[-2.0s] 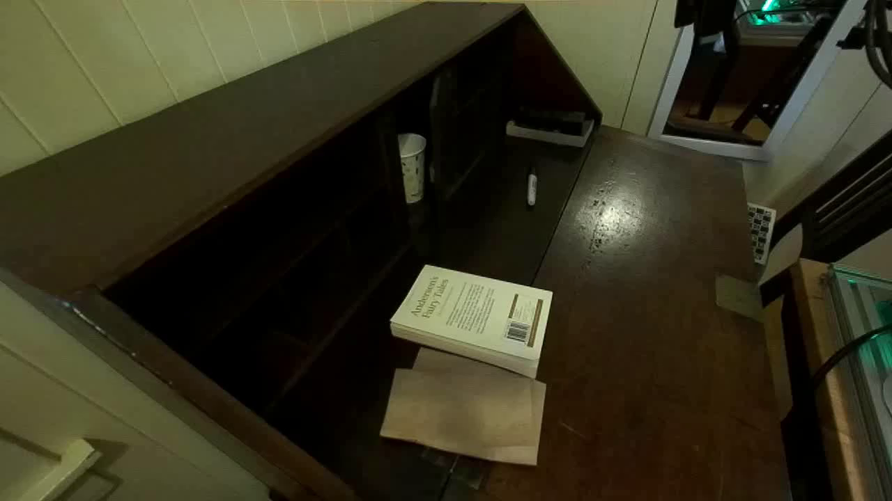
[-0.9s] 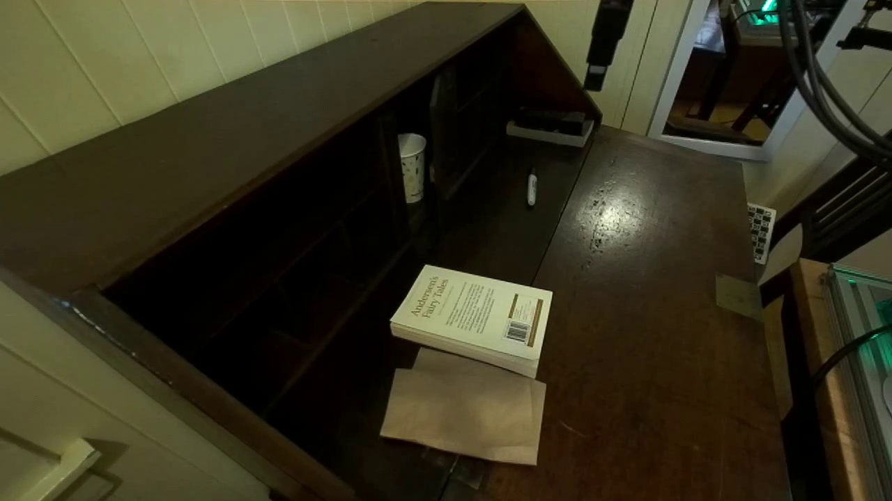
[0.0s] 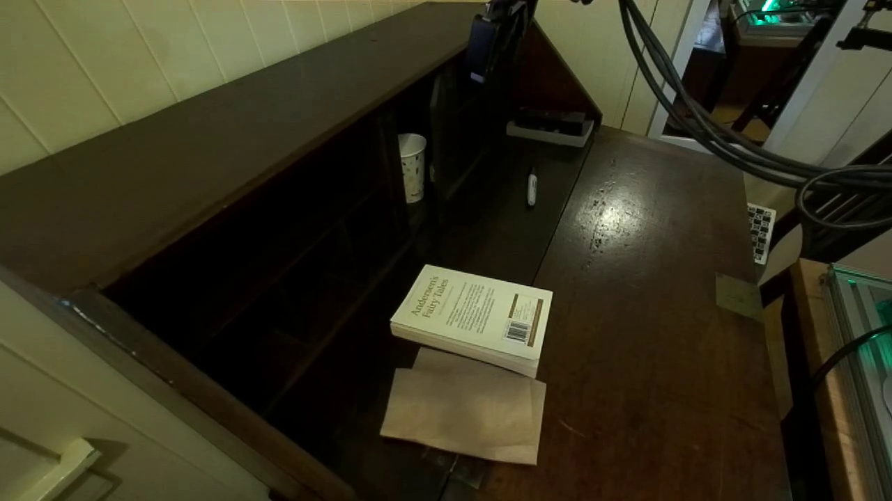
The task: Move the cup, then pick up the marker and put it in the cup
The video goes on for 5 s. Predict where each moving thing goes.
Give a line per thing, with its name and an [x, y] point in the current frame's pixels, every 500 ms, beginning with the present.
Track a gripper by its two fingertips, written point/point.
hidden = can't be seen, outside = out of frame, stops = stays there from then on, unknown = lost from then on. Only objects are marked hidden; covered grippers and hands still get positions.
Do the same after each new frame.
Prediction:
small dark wooden door: [438, 146] [438, 146] [438, 146] [438, 146] [438, 146] [438, 146] [438, 146] [438, 146] [442, 146] [451, 145] [463, 141]
gripper: [507, 61]/[479, 90] [505, 62]/[474, 89] [496, 77]/[456, 95] [477, 85]/[434, 97] [472, 96]/[429, 107] [461, 100]/[417, 107] [459, 101]/[415, 107] [466, 94]/[422, 100] [479, 100]/[435, 107] [497, 86]/[455, 98] [514, 81]/[475, 97]

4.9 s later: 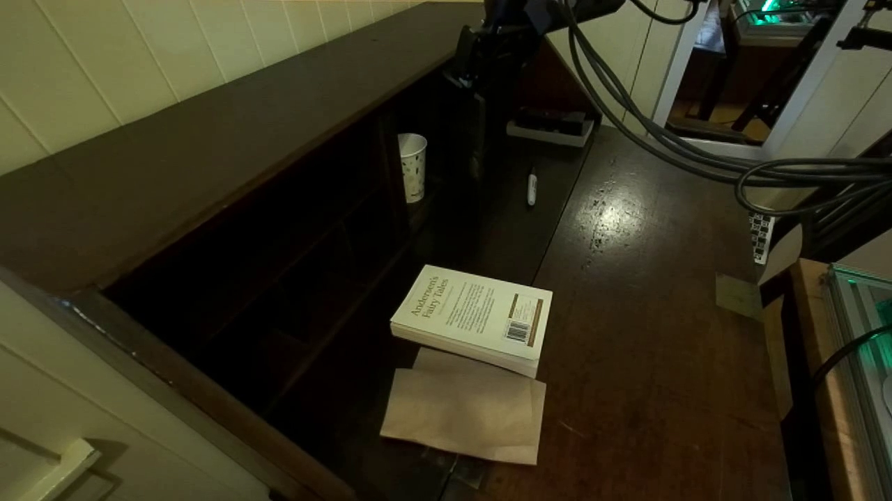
small dark wooden door: [460, 142] [470, 137] [478, 133] stops
gripper: [508, 80]/[468, 95] [528, 78]/[491, 99] [543, 62]/[509, 89] [558, 57]/[526, 85] [562, 54]/[527, 79] [581, 43]/[540, 63] [579, 57]/[532, 77] [548, 98]/[505, 116] [512, 118]/[472, 131] [491, 132]/[451, 140] [476, 134]/[437, 140]

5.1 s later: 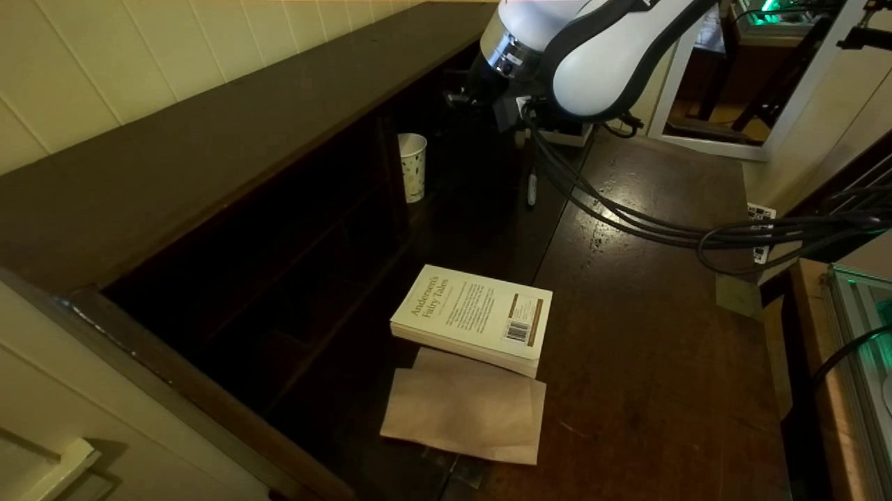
patterned paper cup: [408, 168] [408, 168] [408, 168] [408, 168] [409, 169] [410, 171] [417, 174] [428, 178] [444, 192] [469, 202] [494, 205]
gripper: [475, 133]/[436, 139] [466, 135]/[426, 138] [455, 137]/[415, 138] [448, 142]/[407, 140] [437, 146]/[411, 144] [423, 152]/[420, 151] [431, 158]/[429, 157] [446, 156]/[445, 156] [458, 173]/[457, 173] [484, 179]/[483, 179] [506, 182]/[505, 182]

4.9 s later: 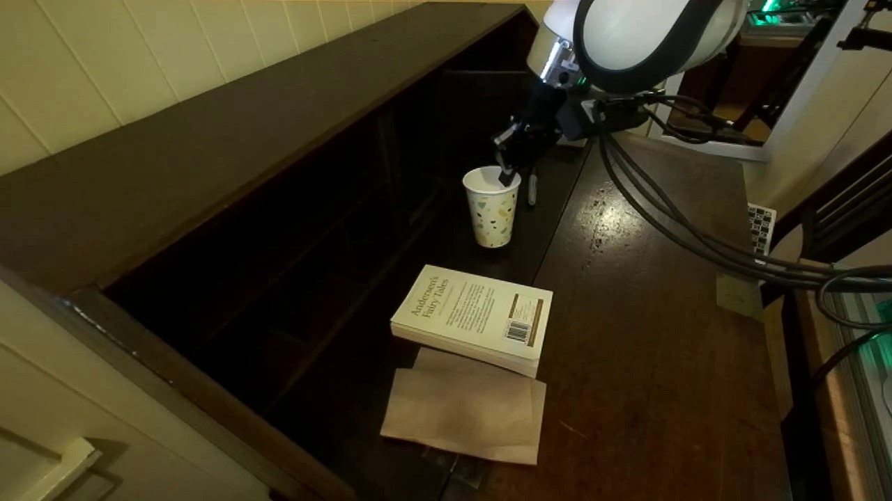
patterned paper cup: [492, 205] [509, 211] stops
small dark wooden door: [482, 129] [482, 129] [482, 129] [482, 129] [482, 129] [482, 129] [482, 129] [482, 129] [481, 131] [468, 138] [444, 146]
gripper: [503, 181]/[502, 181] [518, 184]/[514, 186] [528, 173]/[505, 182] [547, 151]/[512, 161] [561, 111]/[530, 120] [562, 78]/[541, 93] [552, 68]/[535, 87] [529, 73]/[512, 93] [503, 83]/[485, 99] [479, 93]/[461, 104] [453, 102]/[435, 105]

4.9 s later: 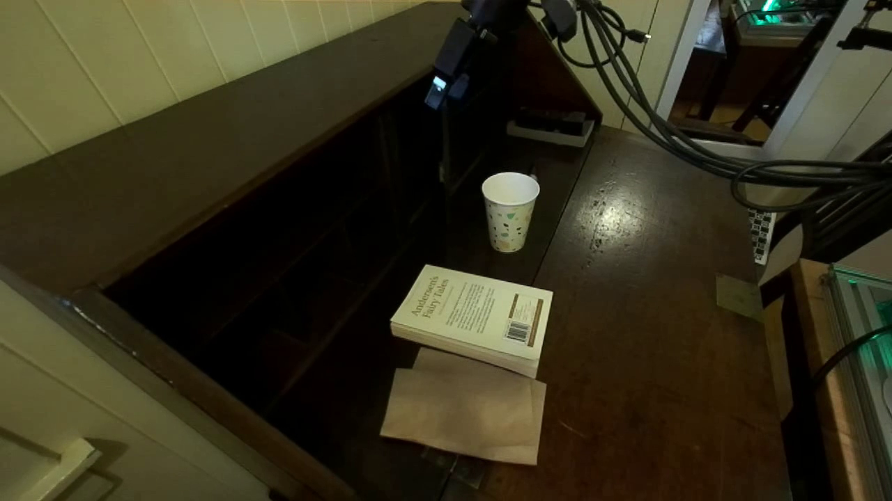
white marker with black cap: [532, 185] [532, 185] [532, 185] [532, 185] [532, 185] [532, 185] [532, 185] [532, 185] [533, 185] [535, 184] [525, 161]
gripper: [453, 101]/[434, 104] [484, 95]/[462, 103] [514, 94]/[489, 105] [553, 105]/[516, 116] [572, 127]/[529, 133] [576, 151]/[535, 157] [573, 166]/[533, 171] [563, 163]/[525, 167] [549, 171]/[518, 174] [533, 172]/[522, 174] [526, 159]/[518, 160]

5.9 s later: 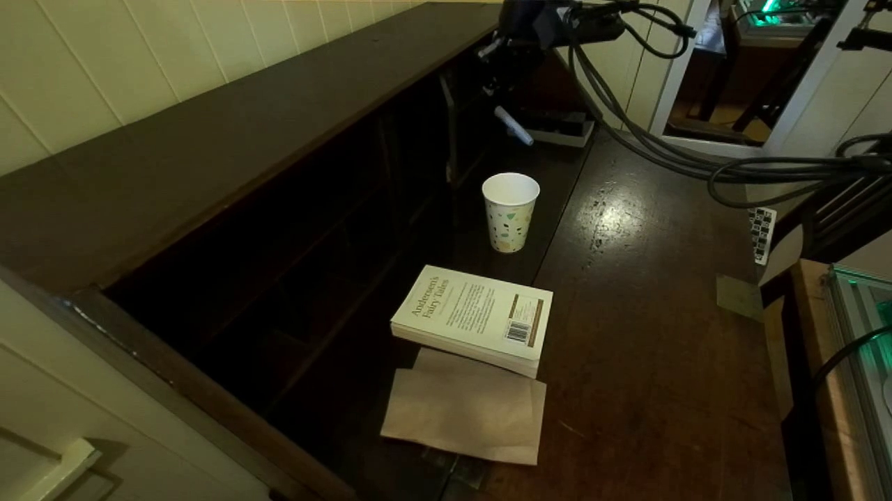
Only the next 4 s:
white marker with black cap: [509, 121] [498, 122] [487, 123] [487, 128] [503, 139] [509, 147] [515, 155] [511, 165] [504, 175]
gripper: [496, 101]/[487, 103] [483, 96]/[474, 98] [467, 90]/[458, 92] [468, 97]/[460, 100] [485, 106]/[477, 109] [501, 112]/[494, 115] [501, 124]/[494, 127] [495, 133]/[488, 136] [487, 142]/[479, 145]

